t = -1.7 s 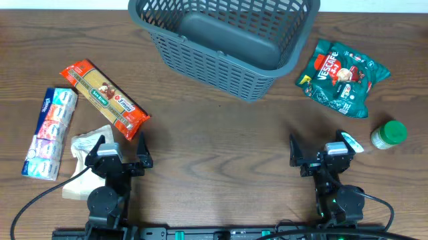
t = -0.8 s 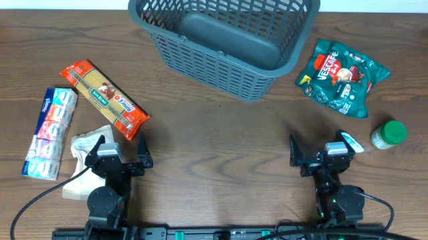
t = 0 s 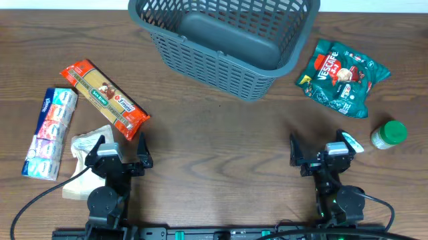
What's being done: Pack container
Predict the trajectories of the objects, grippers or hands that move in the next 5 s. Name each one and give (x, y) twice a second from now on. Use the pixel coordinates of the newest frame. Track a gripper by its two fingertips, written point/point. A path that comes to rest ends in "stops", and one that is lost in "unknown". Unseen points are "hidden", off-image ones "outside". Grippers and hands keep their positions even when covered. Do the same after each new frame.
grey plastic basket: (225, 41) (225, 41) (225, 41) (225, 41) (225, 41) (225, 41) (225, 41) (224, 41) (222, 40) (218, 39) (215, 40)
robot's left gripper: (106, 137)/(141, 133) (99, 137)/(136, 132) (100, 94)/(142, 94) (114, 88)/(130, 88) (128, 42)/(128, 42) (149, 25)/(150, 25) (157, 21)/(158, 22) (160, 24)/(160, 25) (170, 32)/(170, 32) (169, 45)/(169, 46) (167, 52)/(168, 52)
robot's right gripper: (297, 134)/(333, 131) (295, 131)/(326, 131) (285, 109)/(318, 110) (307, 70)/(308, 70) (297, 77)/(297, 77) (267, 85)/(267, 85) (262, 87)/(262, 87) (259, 81)/(259, 81) (256, 84)/(256, 84) (263, 76)/(263, 76) (263, 76)/(263, 76)

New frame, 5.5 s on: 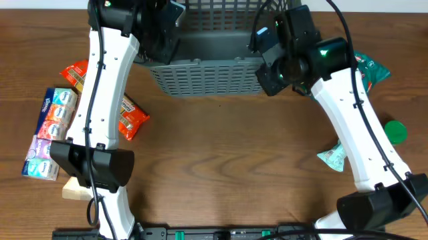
grey plastic basket: (213, 41) (213, 41) (213, 41) (213, 41) (213, 43) (215, 47) (216, 49) stops
robot's left gripper: (167, 52)/(167, 53) (167, 50)/(168, 50) (168, 48)/(168, 48) (167, 51)/(168, 51) (166, 57)/(167, 57) (165, 64)/(165, 64) (164, 68)/(165, 68) (164, 49)/(165, 50) (92, 27)/(137, 34) (1, 73)/(55, 56) (2, 72)/(57, 55)
robot's right gripper: (263, 77)/(263, 77) (275, 39)/(275, 39) (268, 38)/(268, 38) (276, 47)/(276, 47) (276, 54)/(276, 54) (277, 59)/(277, 59) (278, 66)/(278, 66) (270, 37)/(276, 36) (304, 4)/(351, 4) (426, 51)/outside (365, 88)/(388, 105)

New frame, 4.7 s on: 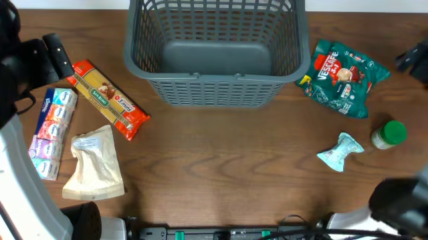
green Nescafe coffee bag: (342, 77) (342, 77) (341, 77) (338, 77) (336, 75) (339, 74) (360, 30) (264, 25) (226, 35) (226, 46) (230, 58)
robot's right gripper: (398, 63)/outside (354, 94)/(374, 109) (350, 83)/(371, 95) (340, 75)/(361, 87) (345, 82)/(349, 85) (348, 83)/(349, 83) (408, 6)/(409, 6) outside (239, 27)/(240, 26) (239, 48)/(241, 47) (234, 32)/(255, 19)

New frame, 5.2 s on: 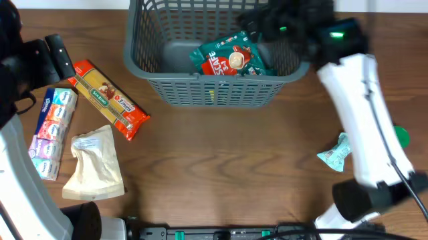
small light teal packet: (340, 151) (340, 151) (340, 151) (340, 151) (340, 151) (342, 144) (361, 91) (333, 49) (261, 17) (200, 28) (183, 72)
robot's left gripper: (5, 72)/(59, 56) (5, 72)/(59, 56) (28, 85)/(77, 72) (47, 91)/(94, 84) (50, 92)/(97, 85) stops
robot's right gripper: (251, 15)/(289, 2) (400, 65)/outside (384, 114)/(410, 150) (342, 132)/(363, 159) (331, 139)/(351, 162) (337, 153)/(338, 153) (353, 107)/(353, 107) (341, 22)/(341, 22) outside (203, 40)/(203, 40) (195, 57)/(210, 39)

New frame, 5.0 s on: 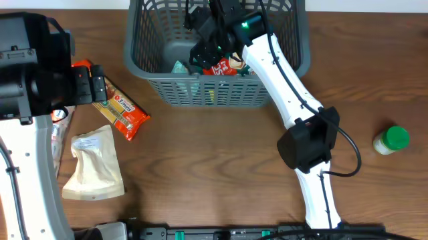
small jar with green lid: (391, 140) (391, 140) (391, 140) (391, 140) (391, 140) (391, 140) (387, 134) (373, 99) (359, 64) (292, 34) (230, 20)
robot's right gripper: (195, 57)/(210, 39) (298, 3)/(339, 5) (409, 63)/outside (414, 120)/outside (392, 129)/(413, 158) (384, 130)/(404, 158) (379, 136)/(394, 155) (372, 136)/(385, 152) (345, 50)/(364, 60) (264, 13)/(287, 4) (220, 33)/(237, 23)

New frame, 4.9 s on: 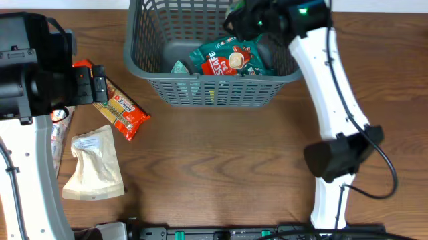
small light teal packet: (183, 75) (183, 75) (172, 75) stops
small jar with green lid: (239, 10) (196, 59) (190, 68) stops
orange spaghetti packet: (105, 99) (105, 99) (105, 99) (105, 99) (105, 99) (105, 97) (105, 95) (112, 85) (150, 39) (184, 8) (205, 36)
robot's left gripper: (55, 90)/(101, 85) (55, 91)/(101, 86) (55, 90)/(101, 84) (60, 81)/(95, 59) (82, 88)/(111, 69) (99, 114)/(123, 96) (110, 107)/(115, 103) (98, 86)/(101, 84) (95, 35)/(101, 37) outside (192, 39)/(193, 43)
robot's right gripper: (228, 26)/(246, 15) (198, 65)/(214, 53) (213, 42)/(241, 23) outside (411, 14)/outside (413, 10)/outside (412, 12)/outside (406, 22)/outside (406, 22)/outside (405, 22)/outside (403, 21)/outside

